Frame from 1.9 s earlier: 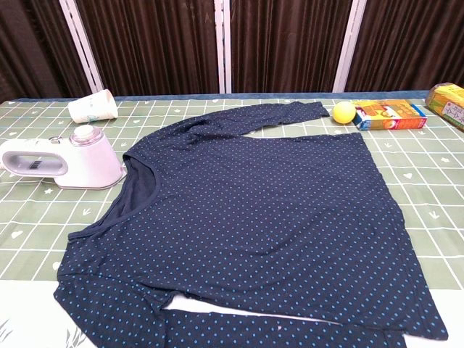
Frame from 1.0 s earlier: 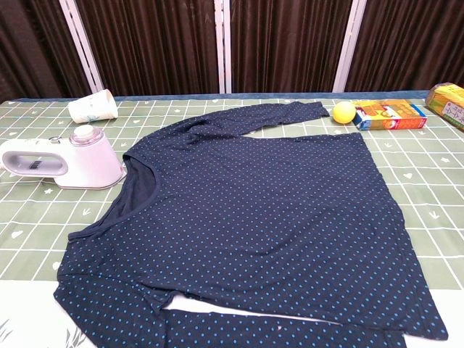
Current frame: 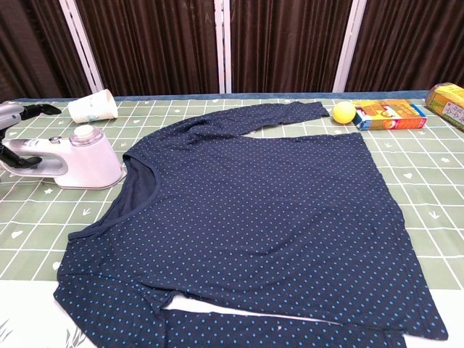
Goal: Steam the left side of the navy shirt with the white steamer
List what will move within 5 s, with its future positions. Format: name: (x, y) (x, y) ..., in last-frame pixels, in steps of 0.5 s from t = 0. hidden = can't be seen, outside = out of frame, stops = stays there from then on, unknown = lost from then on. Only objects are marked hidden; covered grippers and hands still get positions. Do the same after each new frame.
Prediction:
white handheld steamer: (70, 160) (70, 160) (69, 158) (68, 151) (81, 134) (127, 144) (162, 162) (173, 177) (184, 193) (198, 216) (198, 228)
robot's left hand: (62, 153) (76, 153) (81, 163) (65, 160) (67, 129) (121, 143) (157, 157) (160, 172) (171, 184) (192, 212) (184, 238)

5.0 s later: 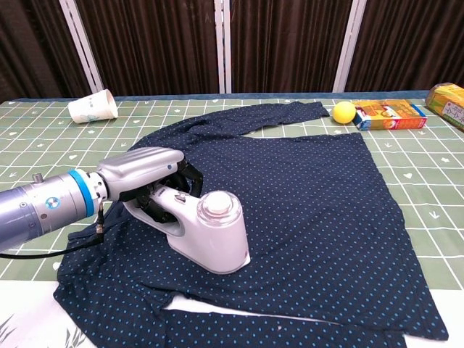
white handheld steamer: (198, 228) (173, 211) (171, 213) (191, 229) (193, 235) (173, 221) (152, 208) (174, 223) (204, 243) (203, 238) (179, 221)
robot's left hand: (184, 238) (162, 221) (156, 221) (182, 243) (182, 251) (158, 231) (141, 221) (163, 233) (193, 254) (190, 250) (167, 231)

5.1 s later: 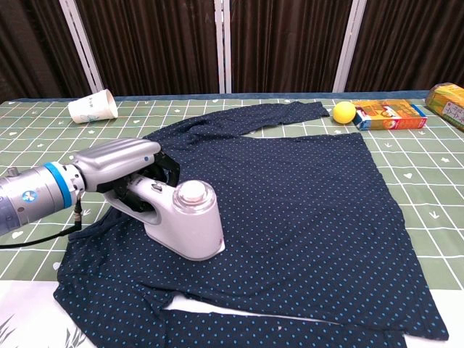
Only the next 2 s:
white handheld steamer: (173, 217) (142, 189) (92, 154) (64, 170) (63, 172)
robot's left hand: (162, 227) (143, 199) (82, 173) (73, 173) (49, 155)

